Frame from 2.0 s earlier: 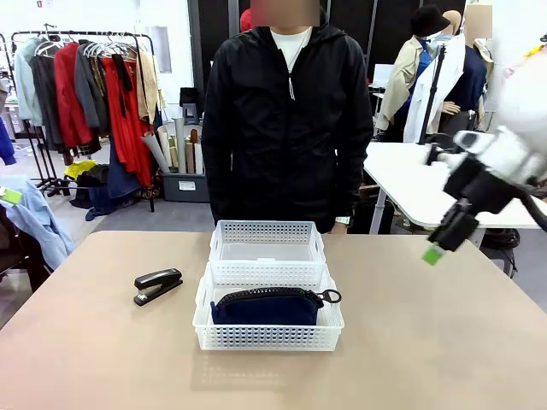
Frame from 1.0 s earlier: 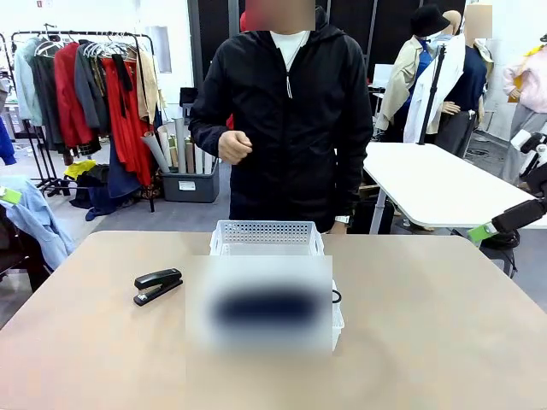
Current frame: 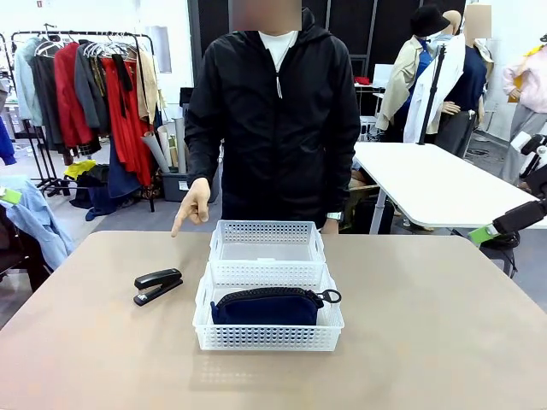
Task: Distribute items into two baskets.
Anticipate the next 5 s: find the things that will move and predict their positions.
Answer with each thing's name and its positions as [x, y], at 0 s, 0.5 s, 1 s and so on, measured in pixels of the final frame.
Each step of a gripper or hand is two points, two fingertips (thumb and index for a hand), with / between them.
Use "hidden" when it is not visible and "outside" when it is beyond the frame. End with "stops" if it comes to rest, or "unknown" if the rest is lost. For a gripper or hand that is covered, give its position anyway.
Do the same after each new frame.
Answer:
hand on the left: [204, 220]/[173, 236] [204, 220]/[174, 237] [206, 222]/[174, 238] [209, 219]/[178, 234] [211, 219]/[180, 233] [211, 220]/[182, 233] [212, 221]/[184, 235] [212, 222]/[185, 236] [212, 222]/[185, 236] [211, 218]/[186, 230] [222, 213]/[209, 219]
hand on the right: [320, 242]/[325, 252] [318, 241]/[323, 251] [321, 242]/[326, 252] [328, 242]/[333, 252] [335, 243]/[340, 253] stops
robot's left gripper: [16, 200]/outside [17, 200]/outside [42, 193]/[23, 191] [76, 193]/[60, 187] [107, 208]/[95, 195] [135, 239]/[127, 219] [150, 256]/[144, 235] [159, 266]/[151, 246] [165, 283]/[157, 263] [163, 296]/[155, 276] [163, 302]/[155, 282]

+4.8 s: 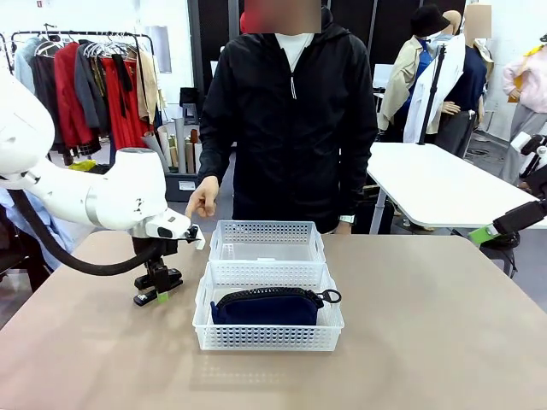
black stapler: [158, 286] [158, 286] [159, 287] [111, 261] [63, 235] [45, 226] [54, 223] stops
hand on the left: [210, 214]/[186, 220] [234, 213]/[231, 217] outside outside outside outside outside outside [262, 193]/[256, 200] [278, 171]/[267, 185] [271, 190]/[257, 215]
hand on the right: [332, 244]/[338, 255] [333, 244]/[338, 255] [333, 244]/[338, 255] [334, 245]/[339, 255] [334, 245]/[339, 255] [334, 245]/[339, 255] [332, 245]/[337, 255] [331, 245]/[336, 255] [329, 244]/[334, 254] [325, 242]/[331, 253] [321, 240]/[326, 250]
robot's left gripper: [163, 302]/[154, 281] [163, 300]/[157, 284] [161, 294]/[159, 287] [150, 283]/[146, 277] [71, 229]/[64, 225] [48, 230]/[40, 226] [60, 225]/[56, 219] stops

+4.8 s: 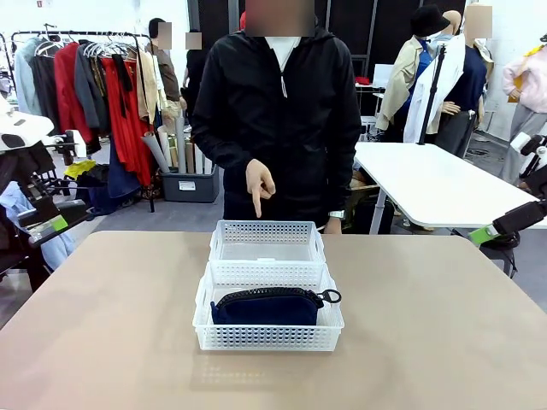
black stapler: [56, 222] [56, 222] [56, 222] [84, 214] [119, 202] [156, 192] [187, 196] [217, 202] [239, 214] [255, 226] [267, 241]
robot's left gripper: [61, 228]/[58, 222] [61, 228]/[58, 222] [61, 228]/[58, 222] [88, 219]/[86, 212] [123, 208]/[122, 202] [157, 200]/[158, 193] [190, 203]/[192, 197] [217, 208]/[219, 202] [241, 222]/[243, 216] [256, 235]/[258, 229] [269, 249]/[270, 243]

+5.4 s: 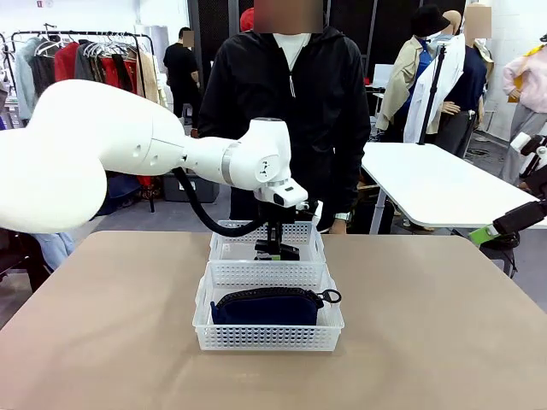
black stapler: [276, 254] [276, 256] [275, 259] [274, 264] stops
robot's left gripper: [277, 262]/[278, 256] [277, 269]/[278, 263] [277, 269]/[278, 263] [272, 266]/[275, 252] [263, 246]/[266, 229] [255, 237]/[255, 221] [256, 239]/[255, 222] [256, 239]/[255, 222] [256, 239]/[255, 222] [235, 220]/[230, 205] [164, 193]/[152, 184]

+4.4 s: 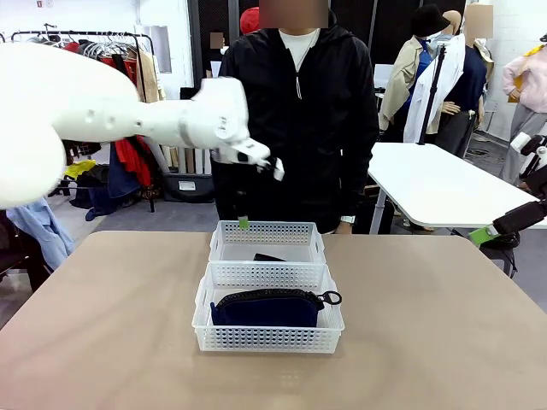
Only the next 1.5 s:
robot's left gripper: [245, 228]/[242, 213] [179, 196]/[167, 186] [126, 186]/[112, 180] [110, 215]/[99, 208]

